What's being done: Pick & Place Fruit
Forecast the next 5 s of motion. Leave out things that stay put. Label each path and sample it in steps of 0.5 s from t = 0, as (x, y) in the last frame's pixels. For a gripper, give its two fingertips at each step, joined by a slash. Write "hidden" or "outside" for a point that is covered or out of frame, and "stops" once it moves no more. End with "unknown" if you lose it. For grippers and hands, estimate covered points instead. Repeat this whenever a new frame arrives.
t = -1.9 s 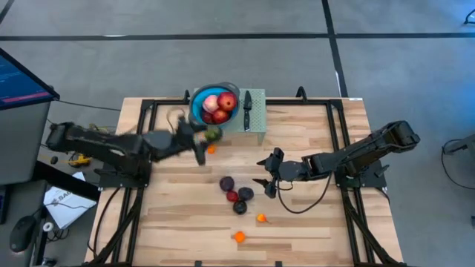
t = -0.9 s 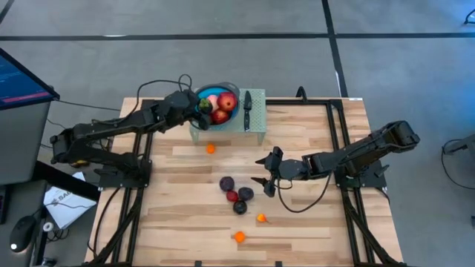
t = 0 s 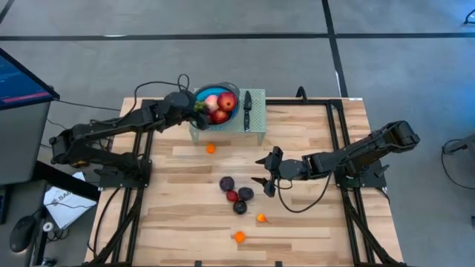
purple passion fruit: (227, 184) (227, 184) (225, 185) (223, 186) (221, 187) (220, 188) (221, 187) (224, 181) (227, 175) stops
robot's left gripper: (197, 100)/(209, 109) (200, 109)/(208, 123) (219, 177)/(220, 193) (229, 178)/(235, 189) (223, 178)/(229, 188) (218, 181)/(220, 194) (220, 181)/(222, 196) (223, 178)/(226, 190) (230, 168)/(231, 184) stops
robot's right gripper: (251, 178)/(255, 163) (251, 178)/(255, 163) (249, 178)/(253, 163) (249, 179)/(253, 163) (250, 181)/(253, 166) (250, 181)/(253, 166) (250, 181)/(253, 165) (250, 182)/(252, 166) (238, 179)/(243, 162) (233, 187)/(239, 169) (228, 182)/(234, 161)

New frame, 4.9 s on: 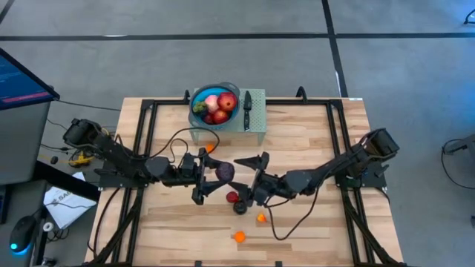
purple passion fruit: (225, 172) (225, 172) (226, 174) (238, 174) (227, 138) (215, 118) (212, 116) stops
robot's left gripper: (229, 165)/(228, 182) (229, 165)/(228, 181) (229, 166)/(228, 182) (218, 155)/(221, 175) (207, 160)/(213, 175) (207, 167)/(214, 180) (208, 167)/(214, 180) (208, 167)/(215, 180) (209, 167)/(215, 180) (209, 167)/(215, 180) (208, 172)/(214, 186)
robot's right gripper: (228, 183)/(235, 162) (224, 181)/(230, 162) (222, 183)/(225, 168) (238, 183)/(239, 167) (225, 146)/(225, 130) (212, 121)/(214, 107) (209, 118)/(211, 104) (209, 119)/(212, 104) (209, 119)/(212, 102) (218, 123)/(220, 106) (247, 163)/(243, 146)

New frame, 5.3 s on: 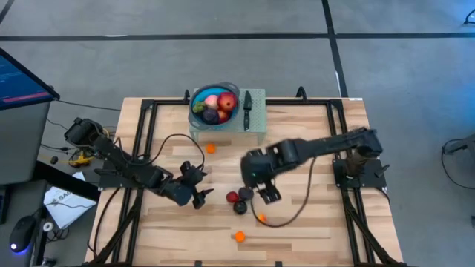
small orange cherry with stem: (261, 218) (261, 218) (261, 218) (261, 218) (261, 222) (257, 232) (249, 236) hidden hidden hidden hidden
robot's left gripper: (207, 175)/(213, 189) (208, 173)/(215, 187) (213, 180)/(219, 194) (214, 181)/(219, 195) (214, 183)/(218, 198) (212, 190)/(215, 206) stops
robot's right gripper: (256, 191)/(250, 175) (272, 220)/(270, 205) (269, 228)/(273, 213) (265, 224)/(268, 216) (264, 223)/(264, 222) (266, 216)/(266, 216) (264, 237)/(263, 235) (263, 247)/(254, 241) (265, 247)/(259, 237) (264, 239)/(259, 231) (264, 238)/(258, 229)

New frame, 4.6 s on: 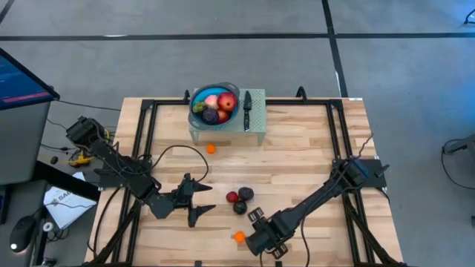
small orange cherry with stem: hidden hidden (253, 243) (249, 238) (243, 230) (238, 224) (238, 224) (234, 225) (224, 178) (211, 115) (206, 93)
robot's left gripper: (213, 189)/(216, 206) (213, 189)/(216, 206) (214, 195)/(215, 214) (238, 228)/(234, 249) (239, 226)/(236, 244) (241, 228)/(239, 239) (240, 233)/(240, 234) (240, 233)/(239, 233) (225, 185)/(225, 186) (209, 94)/(209, 94) (208, 84)/(208, 84)
robot's right gripper: (263, 240)/(258, 232) (263, 238)/(257, 230) (263, 245)/(260, 239) (242, 235)/(239, 229) (240, 230)/(236, 224) (239, 229)/(236, 224) (239, 229)/(236, 223) (241, 228)/(233, 217) (236, 209)/(236, 195) (221, 207)/(222, 193) (220, 198)/(219, 183)

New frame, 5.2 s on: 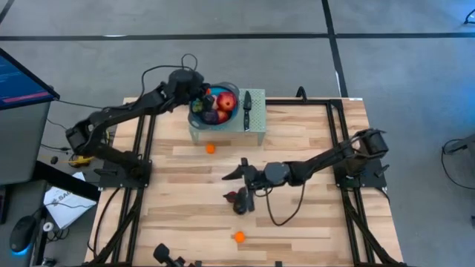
purple passion fruit: (246, 194) (246, 194) (246, 194) (246, 194) (246, 193) (246, 192) (244, 188) (239, 159) (229, 124) (225, 113) (226, 113)
robot's left gripper: (209, 85)/(209, 85) (208, 85)/(209, 86) (199, 77)/(205, 80) (207, 116)/(209, 121) (213, 169)/(213, 173) (218, 177)/(218, 179) (220, 179)/(220, 182) (220, 186)/(220, 189) stops
robot's right gripper: (223, 196)/(222, 180) (229, 204)/(226, 187) (234, 196)/(235, 180) (254, 196)/(254, 180) (252, 204)/(251, 187) (244, 202)/(243, 185) (245, 196)/(243, 185) (239, 179)/(238, 166) (222, 121)/(223, 108) (224, 114)/(225, 102) (224, 117)/(224, 102)

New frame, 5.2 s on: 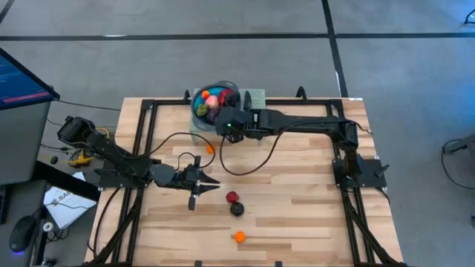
robot's left gripper: (220, 184)/(220, 187) (220, 184)/(220, 187) (220, 184)/(220, 187) (220, 184)/(220, 186) (220, 184)/(220, 187) (219, 189)/(218, 192) (211, 196)/(211, 196) (210, 165)/(215, 172) (208, 148)/(218, 154) (207, 144)/(217, 149) (208, 148)/(216, 152)
robot's right gripper: (225, 119)/(223, 103) (223, 122)/(221, 106) (233, 126)/(231, 112) (234, 107)/(234, 106) (231, 108)/(231, 108) (232, 132)/(232, 132) (238, 174)/(238, 174) (238, 183)/(238, 183) stops

